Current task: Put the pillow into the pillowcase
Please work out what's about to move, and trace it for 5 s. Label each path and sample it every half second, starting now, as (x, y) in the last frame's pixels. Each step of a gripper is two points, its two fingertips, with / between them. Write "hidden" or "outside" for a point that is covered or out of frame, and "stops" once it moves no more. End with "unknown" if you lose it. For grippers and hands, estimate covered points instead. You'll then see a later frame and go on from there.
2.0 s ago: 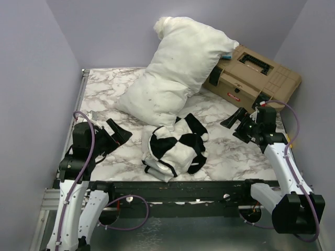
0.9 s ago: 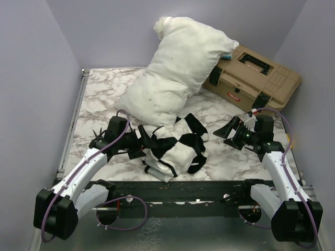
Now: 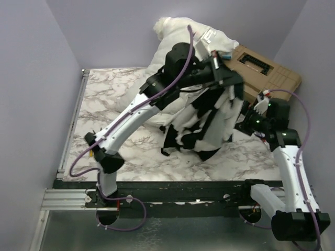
black and white checkered pillowcase: (204, 119) (202, 119) (179, 135) (180, 129) (187, 115) (180, 103) (165, 96) (149, 105) (161, 123) (171, 137) (173, 135)
robot's left gripper: (241, 77)/(241, 77) (177, 78)/(177, 78) (138, 138)/(138, 138) (136, 140)/(136, 140) (138, 121)/(138, 121) (139, 76)/(139, 76) (88, 48)/(88, 48) (155, 61)/(155, 61) (180, 104)/(194, 101) (136, 121)/(156, 117) (124, 134)/(142, 135)
robot's right gripper: (222, 117)/(233, 125) (232, 103)/(246, 110) (213, 139)/(225, 147) (202, 131)/(207, 137) (212, 92)/(212, 92) (247, 54)/(247, 54) (236, 51)/(236, 51) (220, 98)/(220, 98) (221, 122)/(237, 127) (193, 118)/(204, 122) (198, 106)/(198, 106)

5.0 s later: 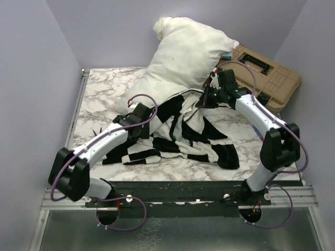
black and white checkered pillowcase: (173, 135) (168, 126) (159, 117) (148, 116) (150, 118) stops
robot's left gripper: (124, 134)/(142, 135) (128, 123)/(128, 123) (91, 52)/(91, 52) (109, 62)/(125, 67) (134, 87)/(154, 89) (172, 126)/(190, 132) (173, 126)/(178, 127) (169, 117)/(169, 117) (170, 111)/(170, 111) (168, 113)/(168, 113) (168, 110)/(184, 118)
robot's right gripper: (197, 106)/(197, 106) (207, 104)/(207, 104) (192, 113)/(192, 113) (181, 111)/(181, 111) (194, 103)/(204, 108) (199, 128)/(211, 133) (205, 123)/(218, 127) (203, 120)/(216, 125) (185, 109)/(189, 117) (177, 110)/(177, 110) (177, 104)/(177, 104)

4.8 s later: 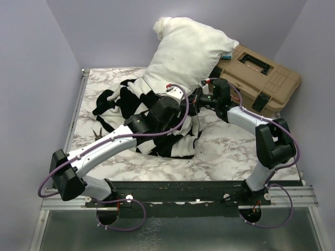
white pillow: (175, 72) (175, 72) (175, 72) (175, 70) (176, 67) (264, 65) (211, 87) (224, 87) (238, 86) (232, 101) (203, 134)
black and white checkered pillowcase: (151, 119) (151, 119) (146, 120) (145, 121) (144, 121) (145, 131) (140, 131) (138, 131) (136, 132) (134, 132) (133, 132)
robot's left gripper: (163, 110)/(181, 118) (168, 112)/(172, 114) (151, 100)/(151, 100) (147, 104)/(147, 104) (142, 107)/(142, 107) (138, 109)/(138, 109) (135, 108)/(135, 108) (137, 110)/(137, 110) (130, 113)/(130, 113) (127, 115)/(127, 115) (129, 118)/(129, 118)
robot's right gripper: (176, 105)/(176, 105) (178, 105)/(178, 105) (185, 93)/(195, 102) (194, 76)/(203, 85) (199, 70)/(199, 70) (256, 38)/(256, 38) (219, 65)/(219, 65) (187, 86)/(187, 86) (204, 72)/(204, 72) (235, 73)/(235, 73) (173, 126)/(177, 121)

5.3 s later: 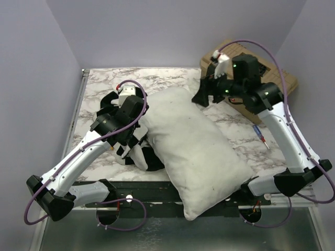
white pillow: (193, 149) (193, 149) (193, 149) (193, 145) (200, 130) (213, 115) (215, 117) (214, 123) (209, 128) (204, 133) (201, 135)
black and white checkered pillowcase: (132, 133) (132, 133) (132, 133) (132, 133) (134, 133) (136, 128) (132, 117) (132, 113) (131, 113) (129, 113) (127, 112)
robot's left gripper: (130, 119)/(130, 119) (130, 121)/(130, 121) (131, 123)/(131, 123) (131, 123)/(131, 123) (129, 115)/(129, 115) (126, 79)/(126, 79) (124, 88)/(124, 88) (141, 97)/(141, 97) (128, 94)/(128, 94) (129, 94)/(129, 94) (126, 93)/(126, 93)
robot's right gripper: (191, 100)/(204, 93) (192, 93)/(205, 98) (184, 90)/(195, 96) (177, 102)/(178, 102) (210, 63)/(210, 63) (229, 62)/(229, 62) (231, 70)/(231, 70) (227, 84)/(227, 84) (207, 97)/(207, 97) (203, 93)/(203, 93) (200, 97)/(200, 97)

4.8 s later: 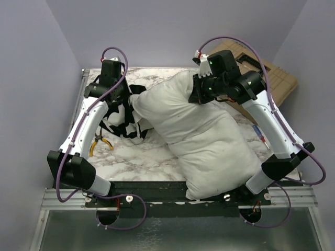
white pillow: (200, 136) (202, 132) (200, 136) (197, 139) (200, 130) (215, 121) (218, 119) (219, 121) (217, 124) (216, 126) (219, 126)
black and white checkered pillowcase: (127, 112) (127, 112) (127, 112) (126, 110) (124, 100) (130, 112) (125, 116) (129, 130) (133, 130) (135, 131) (136, 133)
robot's left gripper: (128, 94)/(128, 94) (126, 93)/(126, 93) (130, 94)/(130, 94) (147, 88)/(147, 88) (143, 71)/(143, 71) (128, 91)/(128, 91) (97, 83)/(97, 83) (157, 104)/(157, 104) (154, 99)/(154, 99) (133, 92)/(148, 91) (144, 106)/(159, 109)
robot's right gripper: (192, 100)/(192, 100) (201, 101)/(201, 101) (188, 103)/(188, 103) (171, 107)/(171, 107) (193, 86)/(193, 86) (238, 72)/(238, 72) (232, 76)/(232, 76) (241, 78)/(241, 78) (233, 82)/(233, 82) (223, 91)/(223, 91) (228, 91)/(228, 91)

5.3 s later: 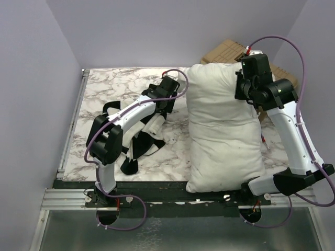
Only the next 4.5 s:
white pillow: (224, 127) (223, 129) (208, 136) (202, 139) (200, 139) (199, 140) (195, 144) (192, 149) (192, 149) (192, 146)
black and white checkered pillowcase: (135, 133) (135, 133) (135, 132) (134, 131) (133, 130) (131, 129) (129, 128) (128, 131) (128, 133) (128, 134)
robot's left gripper: (150, 103)/(165, 107) (149, 102)/(150, 102) (137, 83)/(137, 83) (138, 86)/(138, 86) (136, 84)/(136, 84) (150, 79)/(150, 79) (153, 85)/(153, 85) (157, 90)/(157, 90) (152, 111)/(152, 111) (151, 108)/(151, 108)
robot's right gripper: (239, 92)/(239, 92) (230, 95)/(230, 95) (209, 108)/(209, 108) (197, 106)/(197, 106) (204, 99)/(204, 99) (182, 100)/(182, 100) (161, 112)/(161, 112) (146, 126)/(146, 126) (154, 124)/(162, 120) (164, 100)/(177, 100)

